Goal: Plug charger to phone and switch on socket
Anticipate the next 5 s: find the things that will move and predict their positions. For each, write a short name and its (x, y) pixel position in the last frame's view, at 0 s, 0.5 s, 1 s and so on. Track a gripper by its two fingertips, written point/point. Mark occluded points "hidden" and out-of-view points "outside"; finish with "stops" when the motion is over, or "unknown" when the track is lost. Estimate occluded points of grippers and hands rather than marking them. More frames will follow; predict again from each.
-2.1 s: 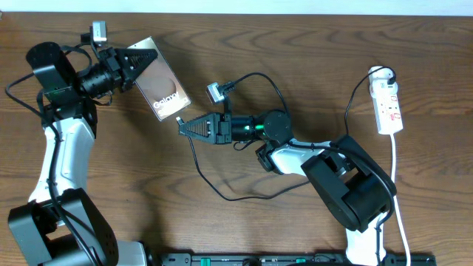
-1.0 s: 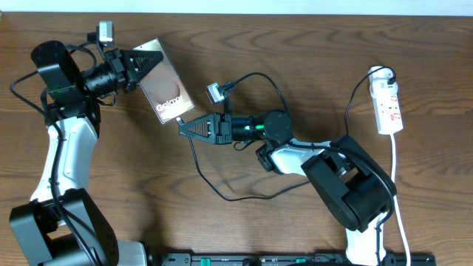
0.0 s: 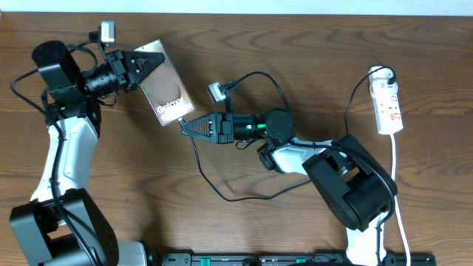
Galaxy phone: (163, 82) (161, 81) (160, 80) (133, 83) (119, 87) (153, 116) (182, 141) (188, 153) stops
black charger cable: (292, 188) (290, 187) (288, 185) (274, 179) (269, 172) (304, 186) (331, 200) (336, 204) (337, 205) stops
robot's left gripper: (163, 57)/(163, 57) (162, 57)/(162, 57) (161, 56)/(161, 55) (141, 57)/(141, 57) (106, 62)/(106, 61) (156, 89)/(156, 89) (175, 130)/(176, 129) (181, 138)/(182, 137) (180, 140)/(183, 136) (179, 142)/(186, 134) (173, 152)/(183, 142)
robot's right gripper: (184, 129)/(184, 129) (184, 128)/(184, 128) (179, 126)/(179, 126) (183, 121)/(181, 120) (214, 120)/(231, 132) (260, 105)/(293, 112) (272, 108)/(307, 116) stops

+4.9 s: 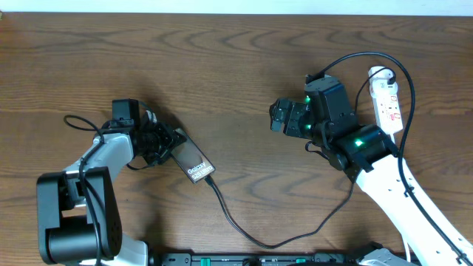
robot's left gripper: (175, 150)/(184, 140) (172, 155)/(182, 144) (171, 157)/(181, 145) (168, 157)/(180, 145) (151, 146)/(174, 134) (144, 113)/(177, 108) (141, 110)/(177, 107) stops
robot's right gripper: (272, 109)/(307, 116) (272, 109)/(308, 117) (272, 110)/(308, 117) (275, 111)/(310, 118) (276, 109)/(312, 117) (272, 111)/(308, 117) (314, 109)/(345, 118) (403, 74)/(435, 91) (384, 86)/(409, 98) (377, 81)/(402, 89) (369, 85)/(392, 94)

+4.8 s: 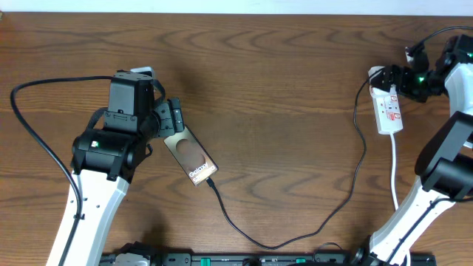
robot's left gripper: (141, 110)/(177, 106) (141, 110)/(177, 106) (141, 110)/(177, 106) (141, 110)/(177, 106) (141, 110)/(177, 106) (141, 110)/(177, 106) (141, 110)/(177, 106) (141, 110)/(177, 106) (141, 110)/(177, 106) (141, 110)/(177, 106) (130, 110)/(168, 107)
robot's right gripper: (372, 83)/(396, 91) (369, 86)/(392, 94) (372, 81)/(397, 90) (369, 84)/(394, 93) (368, 86)/(393, 96) (367, 85)/(392, 96) (381, 90)/(409, 106) (399, 82)/(432, 101) (415, 81)/(454, 102) stops

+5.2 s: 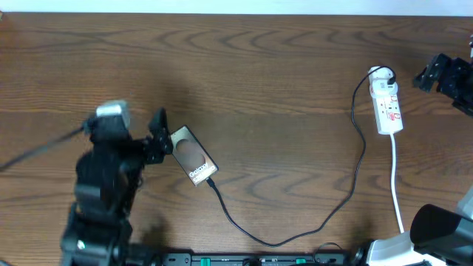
robot's left gripper: (125, 110)/(164, 107) (119, 145)/(151, 141) (116, 152)/(150, 149) stops
robot's right gripper: (415, 81)/(454, 102) (415, 81)/(454, 102) (415, 81)/(454, 102) (415, 81)/(454, 102) (415, 81)/(454, 102) (397, 55)/(439, 66) (338, 102)/(377, 95) (331, 147)/(369, 142) (340, 152)/(380, 150) stops

